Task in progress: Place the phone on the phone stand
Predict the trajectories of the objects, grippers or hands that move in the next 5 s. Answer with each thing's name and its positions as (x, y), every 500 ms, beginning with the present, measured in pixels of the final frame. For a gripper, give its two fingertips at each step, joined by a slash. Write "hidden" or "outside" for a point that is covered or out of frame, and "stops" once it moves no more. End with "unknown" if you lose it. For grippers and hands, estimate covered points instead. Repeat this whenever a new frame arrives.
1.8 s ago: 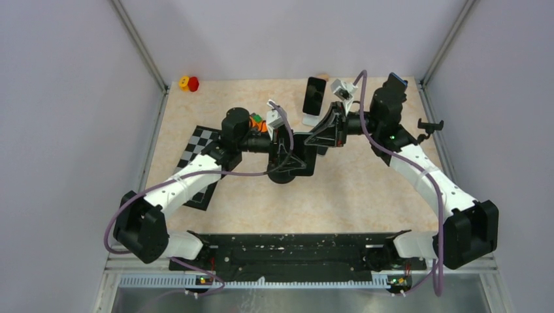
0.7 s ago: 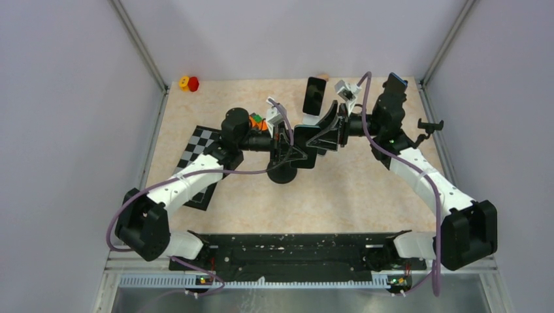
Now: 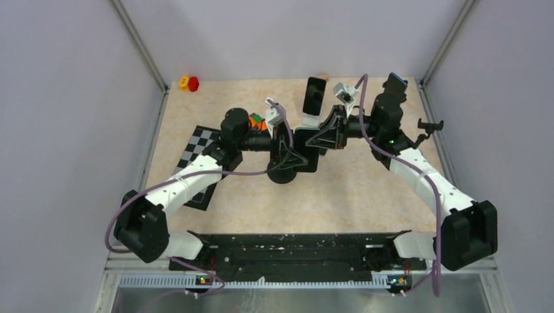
black phone with teal edge: (306, 150) (327, 137) (334, 138) stops
black round-base phone stand: (284, 164) (284, 164) (284, 164) (282, 163) (277, 163) (270, 165) (264, 164) (260, 163) (266, 166) (287, 172) (299, 175)
left gripper: (309, 163)/(300, 150) (301, 147)/(293, 137) (296, 153)/(304, 132) (292, 159)/(304, 139) (280, 162)/(295, 142) (272, 172)/(282, 155) (263, 169)/(274, 151) (257, 160)/(267, 150) (259, 158)/(267, 148) (279, 159)/(283, 152) (292, 162)/(295, 156)
right gripper: (306, 144)/(312, 137) (330, 132)/(335, 126) (334, 132)/(339, 128) stops

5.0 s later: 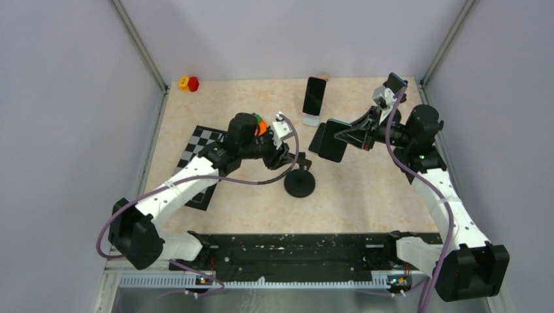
black phone with teal edge: (335, 140) (335, 140) (335, 142) (330, 144) (310, 157) (288, 168) (279, 171) (281, 170) (287, 167) (291, 165) (297, 163)
right gripper: (335, 135)/(340, 131) (335, 136)/(340, 131) (334, 137)/(339, 132) (330, 140)/(335, 135) (309, 153)/(313, 147) (287, 165)/(290, 157) (282, 167)/(281, 160) (283, 166)/(284, 159) (287, 163)/(289, 155) (290, 162)/(293, 154) (296, 160)/(299, 153)

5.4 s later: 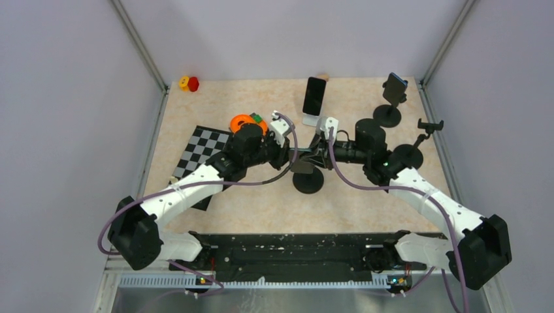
black phone with teal edge: (301, 161) (305, 157) (308, 153) (310, 150) (312, 148) (310, 149) (307, 151) (307, 154) (308, 156) (309, 157) (318, 145)
black round-base phone stand: (307, 172) (308, 171) (308, 170) (309, 169) (309, 169) (309, 169) (309, 170) (309, 170) (309, 171) (309, 171) (318, 161)
left gripper: (293, 156)/(294, 151) (294, 155)/(296, 150) (296, 152)/(298, 148) (298, 151)/(299, 146) (299, 150)/(300, 145) (297, 150)/(299, 146) (294, 152)/(296, 147) (294, 154)/(296, 149) (295, 155)/(297, 150) (296, 156)/(298, 151) (306, 182)/(303, 172)
right gripper: (299, 158)/(304, 151) (303, 155)/(308, 148) (306, 150)/(312, 143) (309, 147)/(315, 140) (310, 145)/(316, 138) (308, 145)/(314, 139) (305, 148)/(311, 141) (305, 150)/(311, 144) (306, 151)/(312, 145) (306, 153)/(312, 146) (316, 142)/(322, 135)

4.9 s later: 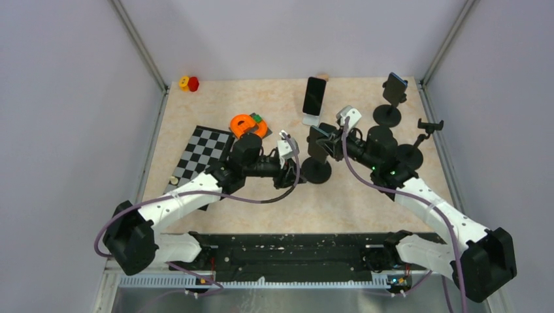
black phone with teal edge: (318, 144) (321, 146) (322, 146) (322, 147) (317, 142) (303, 129) (292, 97) (285, 83) stops
black round-base phone stand: (317, 162) (323, 160) (323, 160) (322, 159) (316, 157) (302, 152) (291, 120) (282, 104) stops
left gripper: (306, 182)/(304, 173) (306, 183)/(300, 166) (311, 156)/(305, 138) (316, 152)/(320, 139) (314, 144)/(324, 134) (299, 127)/(309, 116) (288, 100)/(296, 89) (280, 89)/(290, 76) (280, 92)/(291, 75) (274, 94)/(287, 73) (268, 114)/(273, 95)
right gripper: (316, 142)/(322, 135) (319, 144)/(325, 137) (320, 162)/(330, 144) (326, 167)/(337, 147) (331, 169)/(343, 148) (332, 167)/(345, 147) (335, 164)/(348, 145) (337, 162)/(352, 143) (348, 150)/(363, 138) (375, 134)/(386, 126) (400, 134)/(408, 124)

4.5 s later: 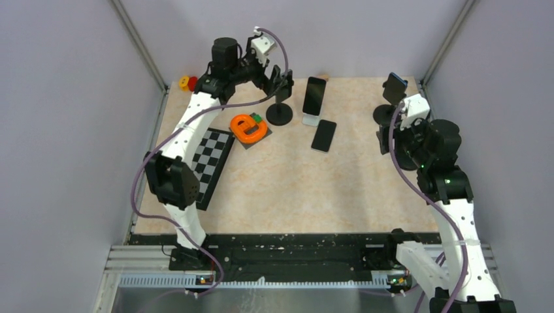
black round-base phone stand: (415, 146) (415, 146) (415, 146) (415, 146) (415, 146) (392, 149) (345, 159) (309, 181) (302, 182) stops
left gripper: (274, 94)/(287, 73) (268, 116)/(272, 96) (263, 134)/(261, 115) (271, 133)/(261, 118) (272, 135)/(261, 119) (271, 142)/(263, 125) (271, 150)/(263, 132) (273, 161)/(264, 144) (286, 169)/(280, 153) (299, 161)/(294, 148) (302, 157)/(300, 151)
right gripper: (377, 133)/(389, 125) (402, 134)/(409, 123) (421, 134)/(425, 121) (422, 131)/(425, 119) (422, 131)/(425, 119) (402, 135)/(407, 125) (352, 147)/(357, 137) (310, 167)/(312, 158) (303, 169)/(304, 160) (317, 175)/(308, 154) (321, 177)/(320, 155)

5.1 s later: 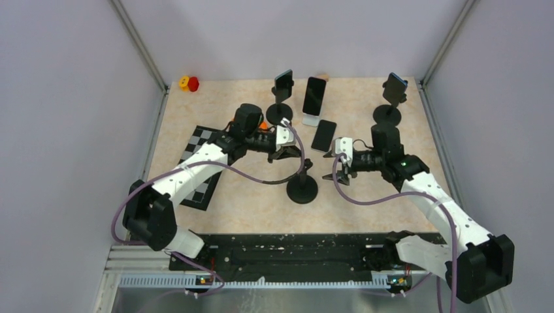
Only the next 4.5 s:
black round-base phone stand: (302, 181) (298, 177) (295, 170) stops
left gripper: (302, 156)/(301, 152) (293, 155)/(293, 151) (282, 151)/(284, 145) (286, 157)/(277, 140) (280, 161)/(265, 136) (276, 165)/(262, 136) (277, 166)/(263, 137) (276, 168)/(263, 139) (275, 171)/(263, 141) (274, 173)/(262, 143)
right gripper: (322, 177)/(323, 156) (327, 168)/(331, 148) (327, 158)/(335, 139) (331, 154)/(327, 134) (327, 147)/(320, 127) (317, 144)/(309, 123) (313, 144)/(304, 124) (322, 148)/(313, 127) (331, 152)/(324, 131) (339, 156)/(332, 135)

